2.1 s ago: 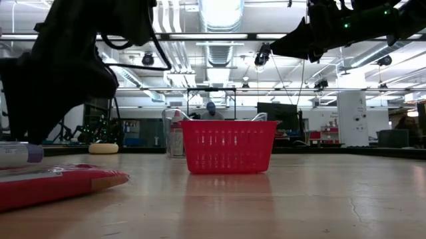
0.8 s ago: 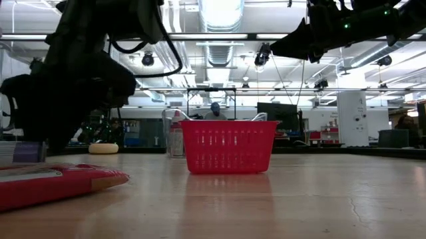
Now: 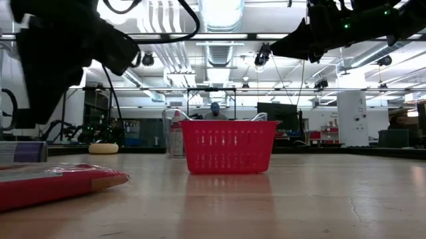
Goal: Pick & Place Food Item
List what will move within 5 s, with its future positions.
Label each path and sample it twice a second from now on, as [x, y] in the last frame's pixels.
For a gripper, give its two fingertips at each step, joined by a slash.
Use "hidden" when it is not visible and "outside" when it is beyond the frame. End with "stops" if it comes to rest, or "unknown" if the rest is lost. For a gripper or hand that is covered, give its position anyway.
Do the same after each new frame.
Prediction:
white and purple squeeze bottle: [14, 153] [14, 153] [14, 153] [14, 153] [14, 153] [17, 151] [44, 110] [132, 78] [166, 72] [183, 70] [196, 72]
robot's left gripper: [44, 125]/[41, 121] [36, 147]/[27, 146] [19, 173]/[9, 174] [17, 174]/[8, 175] [17, 174]/[10, 174] [19, 173]/[13, 173] [59, 127]/[57, 125] [161, 78]/[166, 77] [190, 70]/[196, 68] [201, 69]/[207, 67] [209, 69]/[214, 67]

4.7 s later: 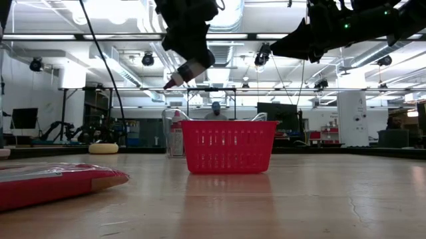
white and purple squeeze bottle: [190, 70] [199, 73] [207, 82] [206, 90] [210, 106] [210, 122] hidden hidden hidden hidden hidden
robot's left gripper: [203, 69]/[208, 67] [210, 70]/[215, 68] [218, 78]/[221, 76] [216, 85]/[219, 83] [220, 99]/[224, 97] [216, 119]/[220, 117] [216, 120]/[220, 118] [216, 120]/[221, 117] [216, 120]/[220, 117] [226, 75]/[227, 69] [195, 49]/[195, 43]

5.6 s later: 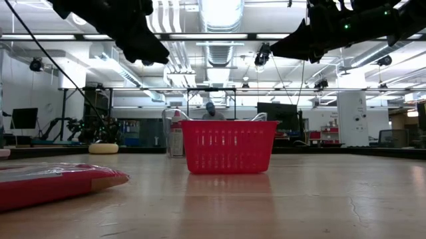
robot's left gripper: [169, 61]/[169, 55] [167, 59]/[167, 54] [153, 34]/[150, 25] [154, 34]/[148, 24] [154, 45]/[146, 32] [122, 26]/[98, 2] [101, 30]/[69, 3] [90, 47]/[52, 17] [91, 48]/[54, 19] [74, 58]/[46, 20] outside
robot's right gripper: [270, 49]/[272, 54] [270, 49]/[272, 54] [270, 49]/[272, 54] [270, 49]/[272, 54] [270, 49]/[272, 54] [270, 47]/[272, 54] [268, 47]/[272, 59] [264, 66]/[269, 76] [263, 49]/[263, 63] outside/[263, 10] outside/[240, 8]

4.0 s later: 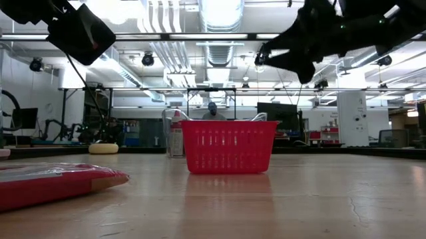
red plastic food packet: [41, 185] [41, 185] [41, 185] [41, 185] [51, 186] [85, 192] [101, 193] [110, 193] [110, 193] [112, 194] [119, 195]
robot's left gripper: [91, 48]/[54, 19] [74, 58]/[46, 20] outside outside outside [46, 182]/[5, 153] [92, 179]/[63, 152] [121, 167]/[97, 144] [49, 155]/outside [56, 175]/[10, 139] [49, 210]/outside
robot's right gripper: [263, 49]/[263, 63] outside/[263, 10] outside/[240, 8] outside outside outside outside/[278, 53] [269, 73]/[289, 120] [264, 82]/[285, 126] [260, 86]/[281, 128] [265, 139]/[290, 174]

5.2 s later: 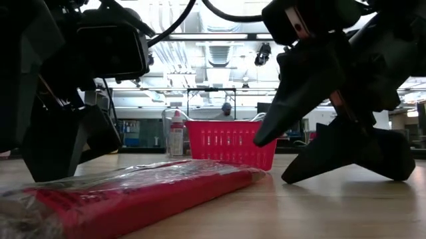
red plastic food packet: [122, 195] [122, 196] [122, 197] [124, 197] [121, 191] [118, 186] [118, 185] [121, 183] [122, 182] stops
robot's left gripper: [48, 212]/outside [48, 213]/outside [49, 213]/outside [49, 213]/outside [49, 212]/outside [47, 213]/outside [49, 213]/outside [51, 212]/outside [55, 209]/outside [67, 201]/outside [70, 197]/[1, 166]
robot's right gripper: [264, 146]/[290, 179] [251, 145]/[278, 177] [243, 152]/[271, 185] [252, 129]/[279, 167] [247, 160]/[277, 196] [192, 153]/[225, 190] [186, 150]/[219, 188] [196, 161]/[212, 180] [202, 168]/[206, 172] stops

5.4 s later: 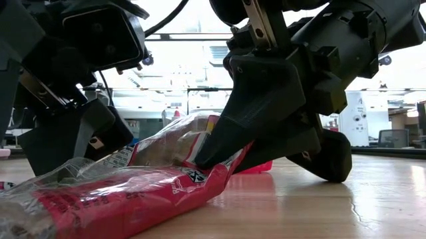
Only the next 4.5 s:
red plastic food packet: [124, 181] [123, 181] [122, 181] [121, 181] [121, 181] [121, 181] [115, 130] [107, 65] [175, 5] [283, 0]
robot's left gripper: [71, 196]/[2, 164] [55, 163]/outside [93, 32]/outside outside [154, 10]/[149, 0] [162, 24]/[156, 12] stops
robot's right gripper: [203, 170]/[206, 173] [203, 169]/[206, 172] [202, 168]/[205, 172] [203, 169]/[206, 172] [202, 168]/[205, 172] [202, 169]/[205, 172] [200, 149]/[203, 152] [196, 73]/[198, 79] outside outside

